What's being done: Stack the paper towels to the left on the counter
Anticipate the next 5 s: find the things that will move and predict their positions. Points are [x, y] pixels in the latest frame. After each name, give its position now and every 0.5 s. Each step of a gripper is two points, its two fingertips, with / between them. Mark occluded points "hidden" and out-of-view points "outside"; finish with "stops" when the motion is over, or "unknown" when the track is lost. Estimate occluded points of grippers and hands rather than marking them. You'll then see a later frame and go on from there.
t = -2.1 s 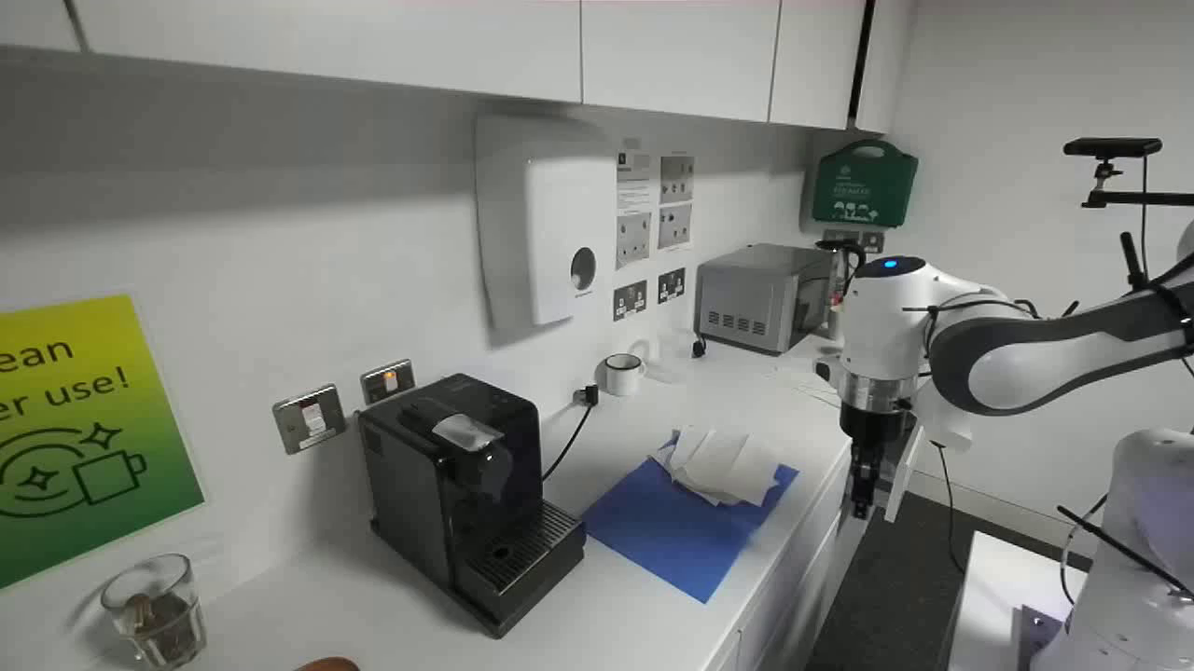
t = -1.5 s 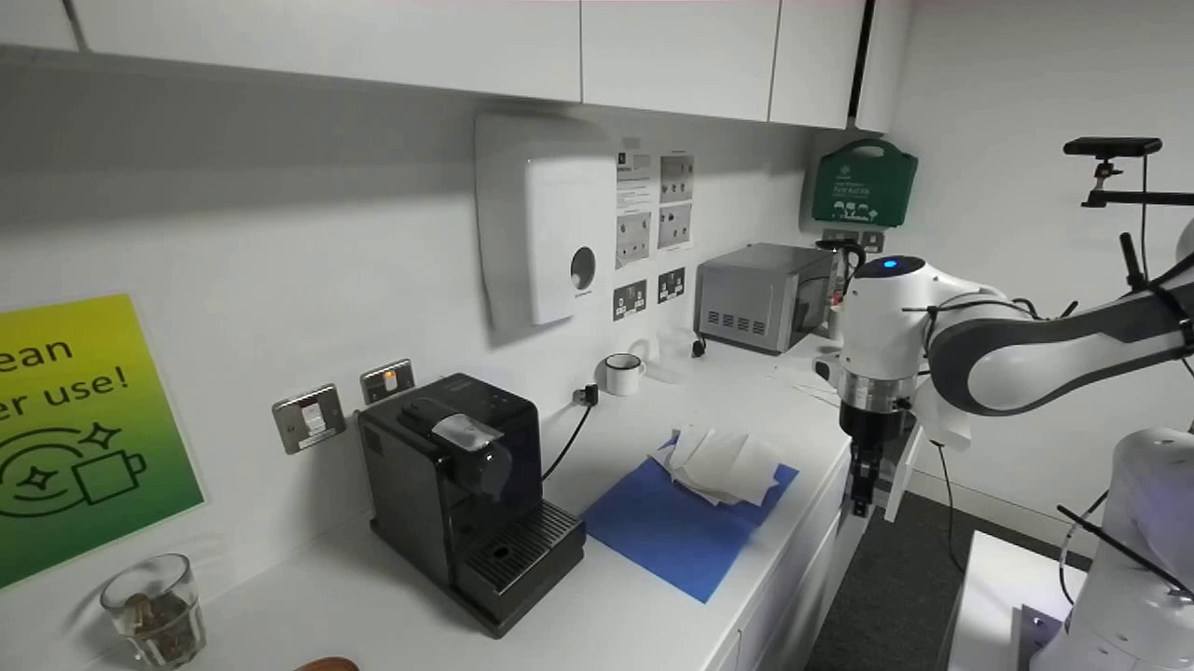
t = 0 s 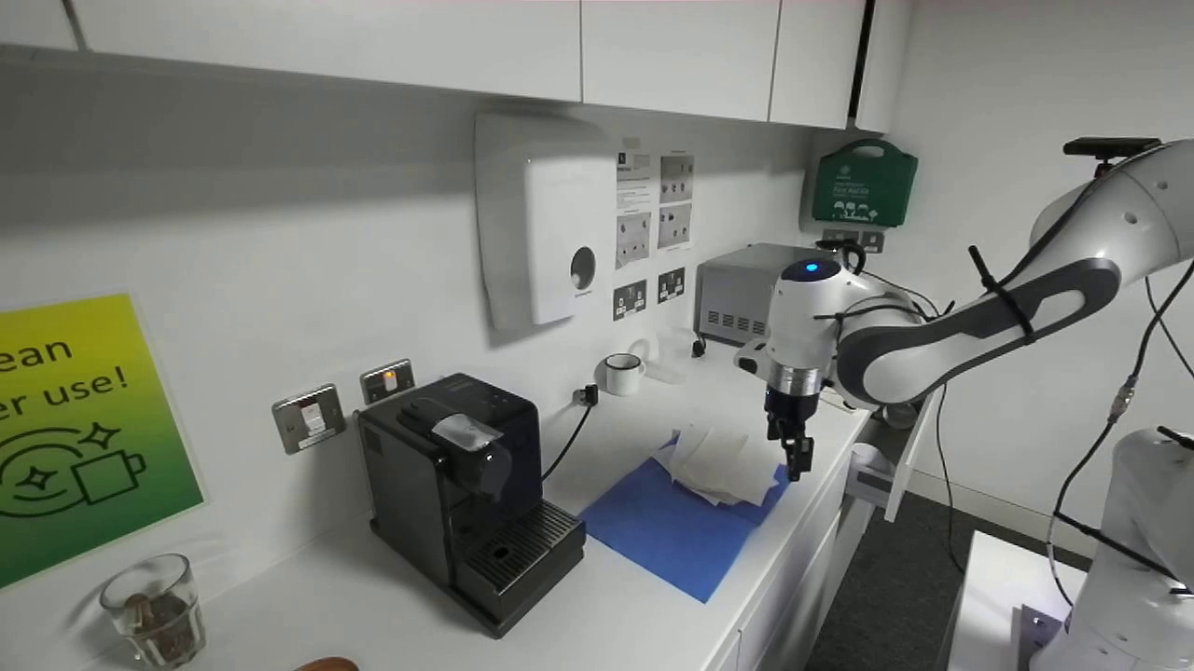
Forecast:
gripper: [772, 439]/[790, 477] [744, 452]/[762, 488] [735, 460]/[745, 496] [736, 464]/[738, 499] [741, 464]/[739, 498] [748, 463]/[741, 498] [752, 464]/[745, 500] [767, 467]/[762, 504] stops

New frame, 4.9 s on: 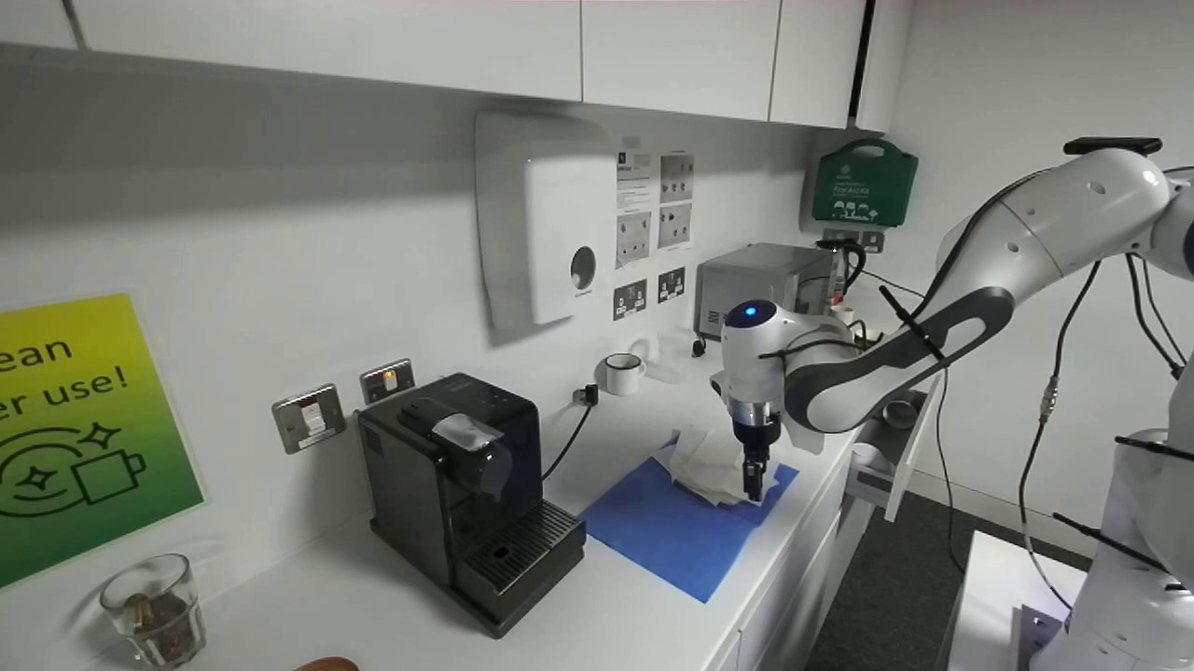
gripper: [762, 459]/[755, 497] [762, 460]/[755, 498] [762, 466]/[755, 505] [759, 471]/[752, 509] [760, 471]/[751, 509] [759, 470]/[750, 509] [759, 471]/[750, 510] [758, 470]/[750, 509] [756, 478]/[750, 503] stops

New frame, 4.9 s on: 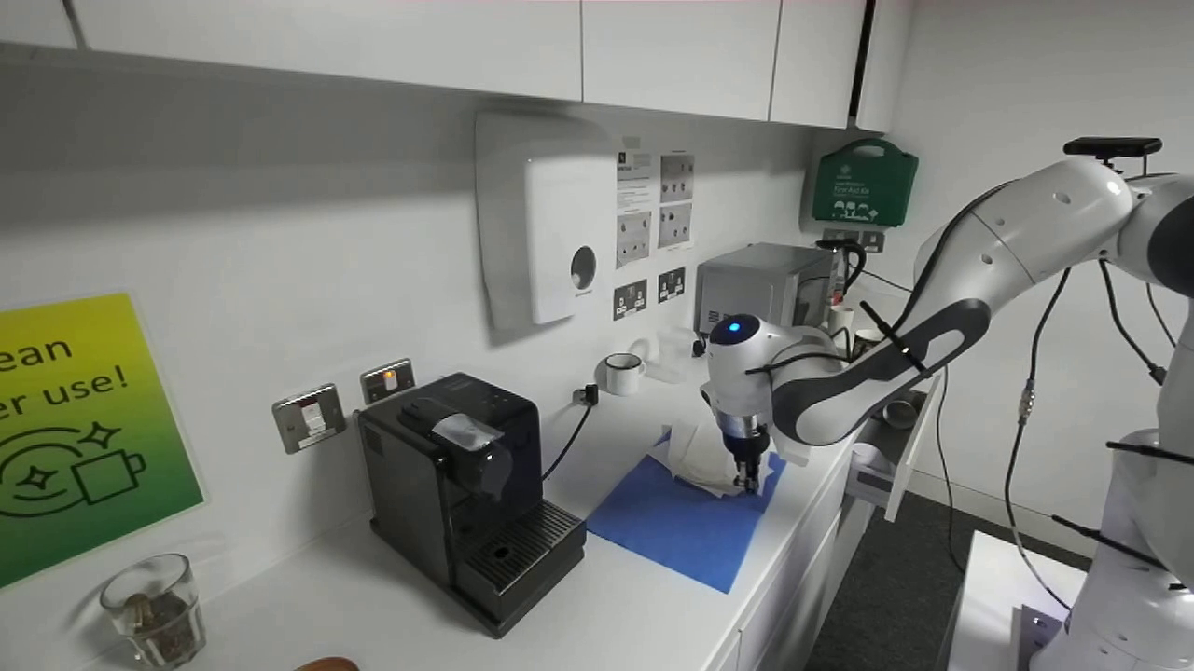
gripper: [752, 486]/[751, 491] [752, 456]/[752, 456] [762, 446]/[756, 469] [767, 443]/[758, 482] [769, 461]/[760, 501] [769, 462]/[761, 502] [766, 454]/[760, 495] [759, 457]/[752, 497] [754, 458]/[747, 493] [752, 471]/[749, 482] [750, 476]/[750, 476]

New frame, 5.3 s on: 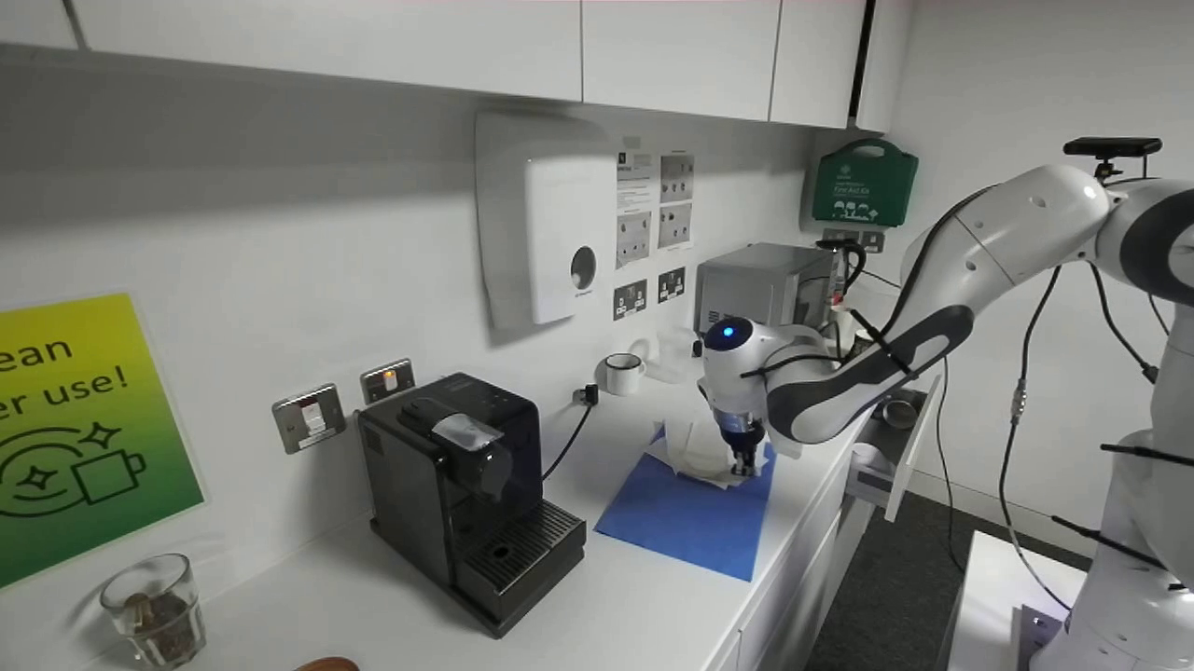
white paper towel: [716, 449] [712, 449] [703, 462] [697, 483] [691, 499] [687, 510] [683, 524] stops
gripper: [748, 472]/[748, 472] [749, 454]/[749, 455] [749, 465]/[749, 466] [744, 489]/[744, 490] [736, 506]/[736, 507] [727, 524]/[727, 525] [723, 526]/[719, 545] [724, 504]/[715, 552] [724, 470]/[713, 522] [733, 450]/[736, 501] [739, 443]/[754, 491]

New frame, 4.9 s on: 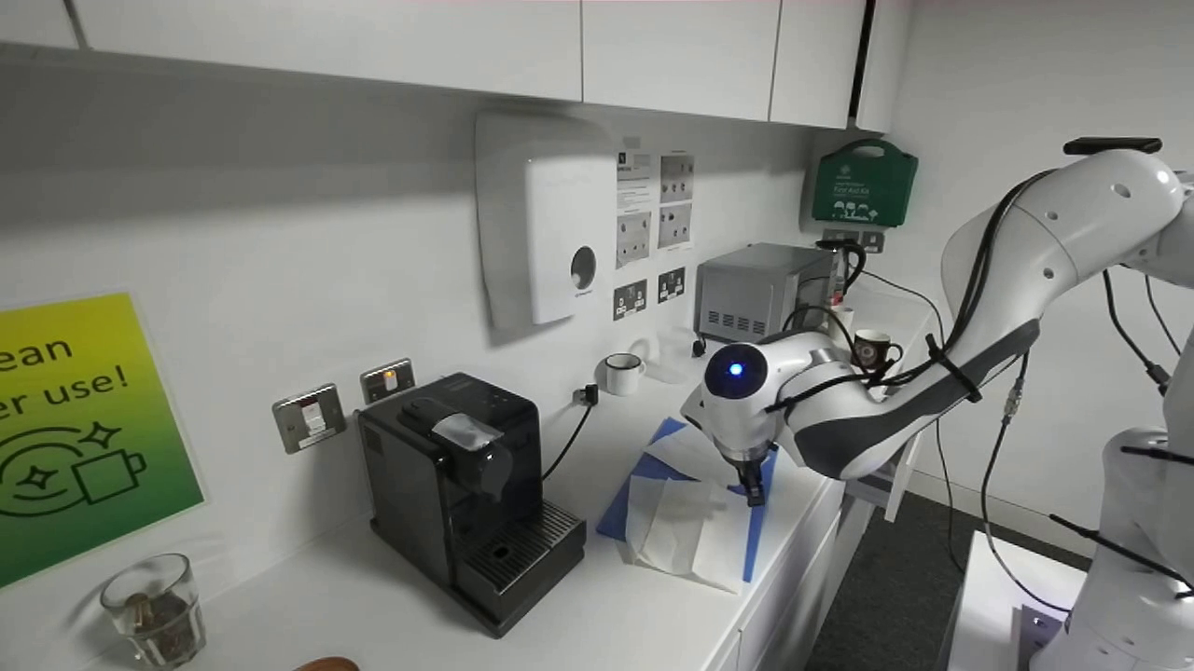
gripper: [739, 445]/[751, 494] [738, 440]/[758, 486] [729, 441]/[756, 484] [726, 440]/[752, 481] [722, 441]/[747, 483] [718, 439]/[742, 481] [718, 438]/[740, 480] [715, 438]/[738, 480] [715, 438]/[738, 480] [715, 441]/[739, 482] [715, 450]/[739, 491]

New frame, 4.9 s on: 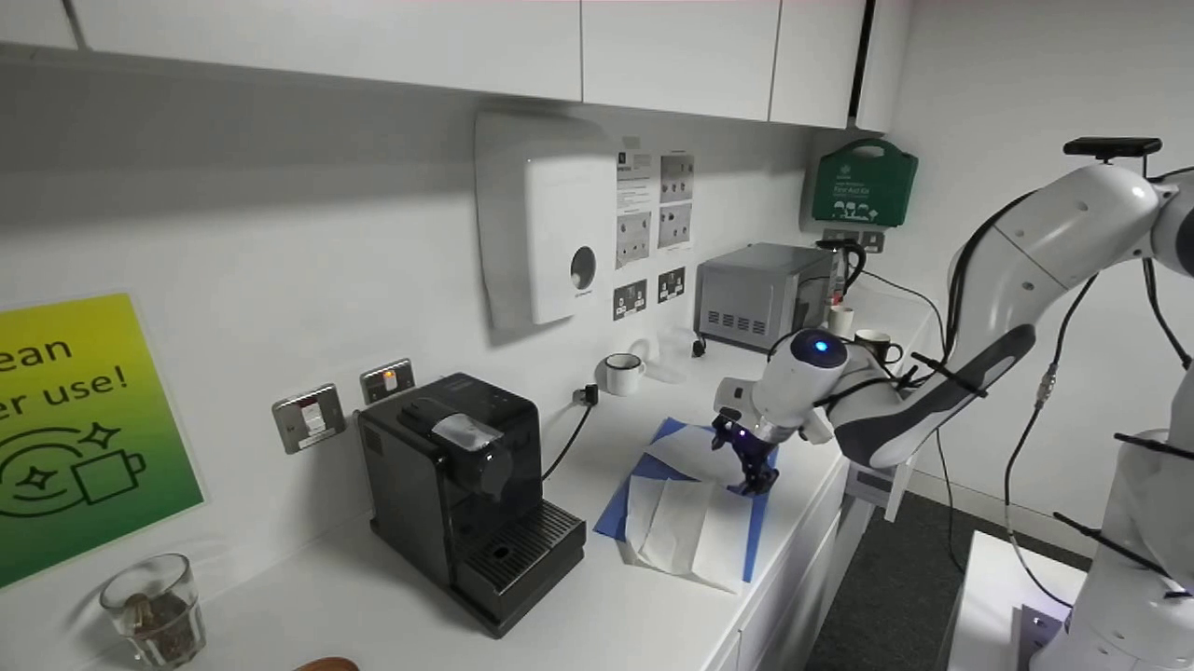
gripper: [715, 449]/[740, 490] [712, 449]/[737, 490] [708, 444]/[733, 484] [706, 445]/[731, 485] [701, 441]/[725, 481] [705, 452]/[717, 473] [711, 463]/[712, 463] [709, 460]/[709, 460] [709, 448]/[709, 449] [712, 445]/[712, 445] [716, 463]/[716, 463]

